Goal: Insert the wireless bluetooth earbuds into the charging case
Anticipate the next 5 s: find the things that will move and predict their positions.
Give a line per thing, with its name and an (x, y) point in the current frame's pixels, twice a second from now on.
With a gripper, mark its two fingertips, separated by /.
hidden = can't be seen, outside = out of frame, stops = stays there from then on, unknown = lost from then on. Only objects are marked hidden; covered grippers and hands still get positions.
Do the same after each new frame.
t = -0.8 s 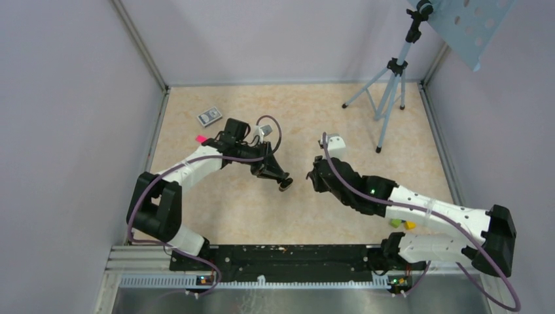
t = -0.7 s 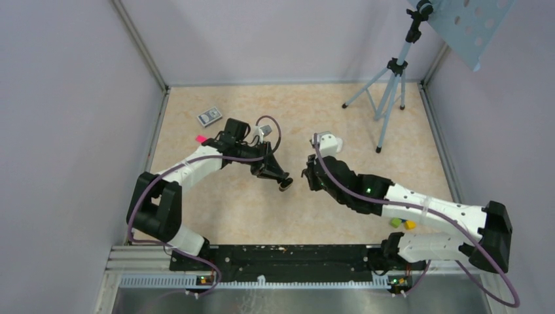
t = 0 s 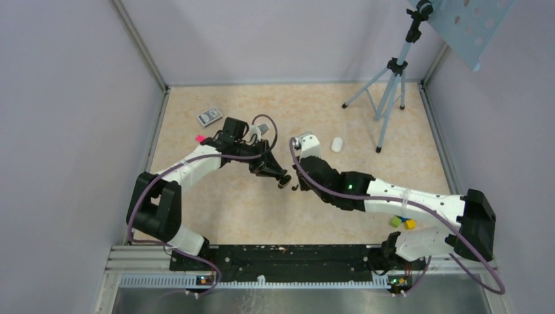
black charging case: (284, 181) (259, 165) (252, 169) (251, 169) (251, 169) (251, 169) (251, 169) (257, 164) (260, 160) stops
small black earbud: (295, 187) (295, 187) hidden hidden hidden hidden hidden (276, 157) (269, 156) (261, 154) (262, 155)
robot's left gripper: (281, 175)/(284, 173) (256, 160)/(259, 158) (248, 164)/(251, 162) (246, 164)/(249, 162) (246, 164)/(249, 162) (246, 163)/(249, 161) (247, 164)/(249, 161) (253, 160)/(255, 158) (255, 153)/(257, 151) stops
robot's right gripper: (298, 171)/(300, 169) (303, 196)/(310, 193) (292, 193)/(296, 187) (290, 192)/(293, 186) (290, 189)/(292, 184) (291, 189)/(293, 185) (292, 187)/(293, 186) (279, 159)/(280, 159) (263, 153)/(263, 153) (260, 154)/(261, 154) (261, 157)/(261, 157)

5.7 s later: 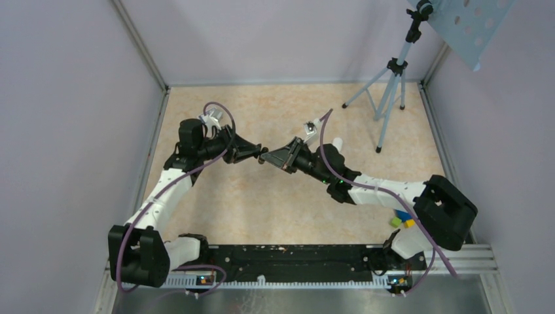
black charging case: (263, 155) (263, 155) (263, 155) (263, 155) (263, 156) (264, 154) (275, 158) (285, 158) (285, 150) stops
robot's left gripper: (258, 151)/(260, 148) (259, 151)/(260, 148) (258, 150)/(260, 148) (258, 151)/(259, 148) (258, 151)/(259, 148) (258, 150)/(259, 148) (260, 152)/(261, 149) (284, 148)/(285, 146) (281, 148)/(283, 147) (276, 147)/(284, 145) (259, 131)/(276, 131)
robot's right gripper: (262, 155)/(263, 156) (263, 155)/(263, 156) (263, 156)/(264, 156) (263, 154)/(264, 155) (264, 155)/(266, 157) (263, 154)/(271, 159) (288, 143)/(300, 147) (328, 160)/(344, 165) (335, 166)/(353, 171) (334, 167)/(358, 173) (341, 171)/(368, 176)

